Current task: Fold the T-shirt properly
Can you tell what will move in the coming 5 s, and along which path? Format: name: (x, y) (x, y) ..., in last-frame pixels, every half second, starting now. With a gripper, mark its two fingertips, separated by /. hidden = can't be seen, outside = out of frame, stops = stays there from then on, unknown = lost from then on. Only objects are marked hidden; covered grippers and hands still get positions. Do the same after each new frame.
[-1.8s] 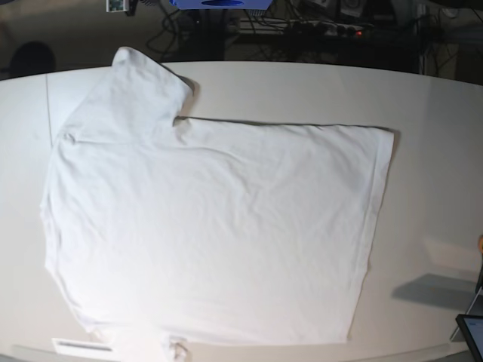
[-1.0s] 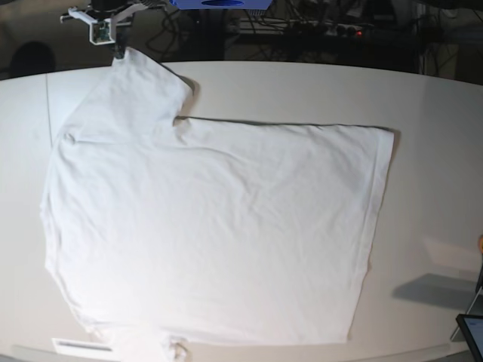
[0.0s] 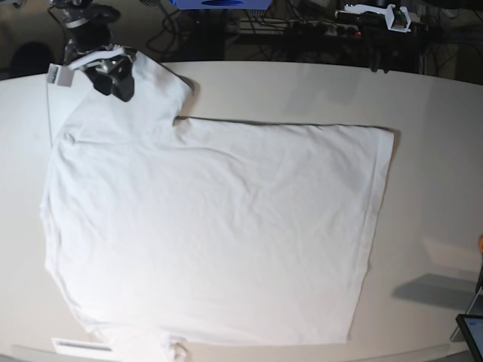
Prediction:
white T-shirt: (206, 221) (206, 221) (206, 221) (206, 221) (206, 221) (206, 221) (206, 221) (206, 221) (207, 218) (209, 214) (229, 201)
robot's left gripper: (384, 67)/(374, 66) (384, 60)/(373, 59) (384, 60)/(373, 59) (384, 65)/(374, 64) (386, 72)/(365, 74) (400, 91)/(385, 98) (399, 117)/(386, 126) (382, 132)/(368, 141) (371, 143)/(356, 151) (355, 134)/(354, 135) (389, 108)/(389, 109)
robot's right gripper: (134, 95)/(118, 90) (105, 97)/(91, 89) (112, 92)/(99, 82) (138, 92)/(125, 84) (133, 84)/(133, 83) stops

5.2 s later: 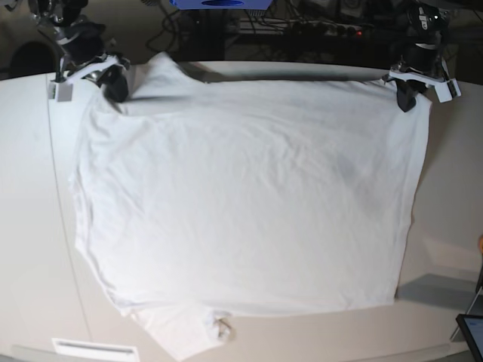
white T-shirt: (242, 195) (244, 199) (247, 225) (244, 232) (243, 234) (240, 236) (242, 236) (247, 234) stops
robot's left gripper: (400, 105)/(399, 105) (407, 116)/(407, 116) (409, 129)/(409, 129) (409, 152)/(408, 152) (408, 175)/(408, 176) (401, 202)/(401, 203) (387, 190)/(387, 190) (408, 186)/(408, 186) (424, 176)/(414, 193) (433, 169)/(417, 181) (431, 130)/(411, 139)
robot's right gripper: (128, 96)/(127, 96) (142, 130)/(141, 129) (125, 168)/(124, 168) (122, 184)/(121, 184) (120, 198)/(119, 197) (116, 212)/(115, 212) (119, 213)/(118, 213) (141, 217)/(140, 216) (143, 228)/(129, 219) (133, 198)/(119, 190) (142, 207)/(129, 198)

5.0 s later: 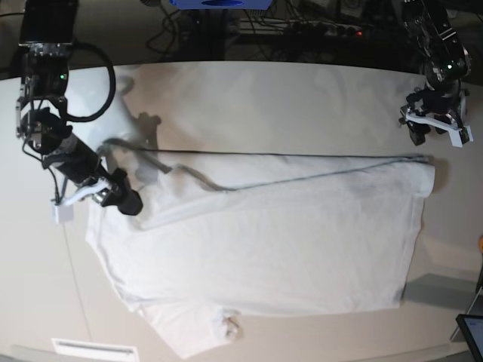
robot's left gripper: (431, 130)/(411, 139) (432, 124)/(412, 133) (430, 123)/(410, 132) (430, 124)/(410, 133) (429, 118)/(409, 126) (428, 111)/(408, 120) (428, 106)/(408, 115) (420, 118)/(399, 123) (424, 116)/(412, 123) (458, 127)/(436, 145) (447, 155)/(425, 173)
robot's right gripper: (142, 207)/(129, 198) (141, 207)/(129, 197) (155, 197)/(149, 192) (174, 215)/(174, 215) (191, 248)/(190, 248) (184, 278)/(183, 278) (178, 280)/(173, 274) (180, 283)/(167, 275) (220, 189)/(204, 188) (232, 167)/(214, 169) (233, 159)/(215, 161)

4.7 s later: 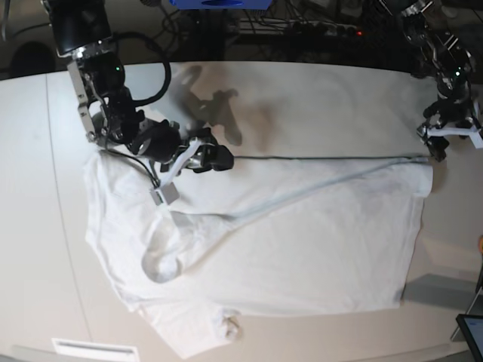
robot's left gripper: (455, 135)/(433, 154) (437, 162)/(414, 180) (421, 161)/(411, 170) (420, 172)/(417, 174) (420, 205)/(419, 206) (412, 215)/(411, 216) (407, 222)/(406, 223) (409, 233)/(408, 234) (414, 216)/(401, 230) (422, 213)/(411, 219) (414, 205)/(414, 205)
robot's right gripper: (234, 161)/(216, 163) (233, 159)/(215, 161) (233, 159)/(215, 161) (233, 157)/(215, 160) (233, 153)/(215, 155) (232, 148)/(214, 150) (232, 147)/(214, 148) (232, 146)/(214, 148) (232, 147)/(214, 148) (219, 162)/(198, 170) (145, 178)/(145, 178)

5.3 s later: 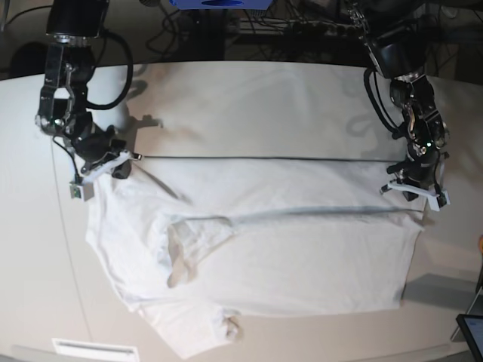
robot's left gripper: (404, 195)/(404, 195) (411, 187)/(411, 188) (412, 188)/(412, 188) (412, 189)/(412, 189) (412, 189)/(412, 189) (412, 189)/(412, 189) (412, 189)/(412, 189) (412, 189)/(412, 189) (413, 189)/(413, 189) (425, 204)/(425, 204) (412, 190)/(411, 190)
robot's right gripper: (132, 174)/(131, 173) (128, 187)/(127, 187) (118, 202)/(102, 197) (128, 193)/(113, 189) (131, 187)/(116, 183) (130, 183)/(129, 183) (117, 186)/(116, 186) (110, 189)/(109, 189) (96, 196)/(84, 188) (117, 209)/(116, 209) (145, 179)/(144, 179)

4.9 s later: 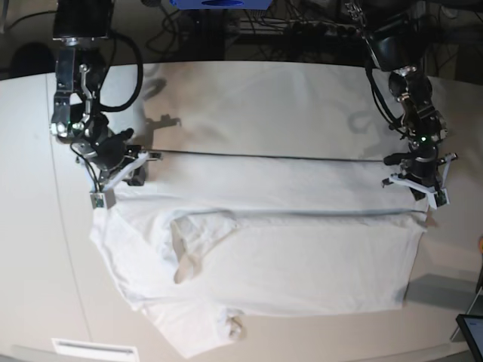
white T-shirt: (250, 236) (246, 238) (245, 235) (239, 226) (233, 215) (226, 204) (228, 194) (232, 184) (233, 176) (234, 172) (232, 167)
robot's left gripper: (414, 193)/(414, 194) (399, 189)/(399, 189) (396, 177)/(395, 177) (384, 176)/(384, 176) (372, 164)/(372, 164) (376, 139)/(376, 139) (391, 115)/(391, 115) (391, 120)/(391, 120) (391, 115)/(391, 115) (393, 106)/(392, 106) (390, 104)/(389, 104)
robot's right gripper: (148, 181)/(146, 181) (129, 178)/(128, 178) (117, 172)/(117, 172) (92, 163)/(91, 163) (82, 151)/(82, 151) (81, 129)/(80, 129) (86, 115)/(85, 115) (88, 103)/(88, 103) (89, 91)/(89, 91) stops

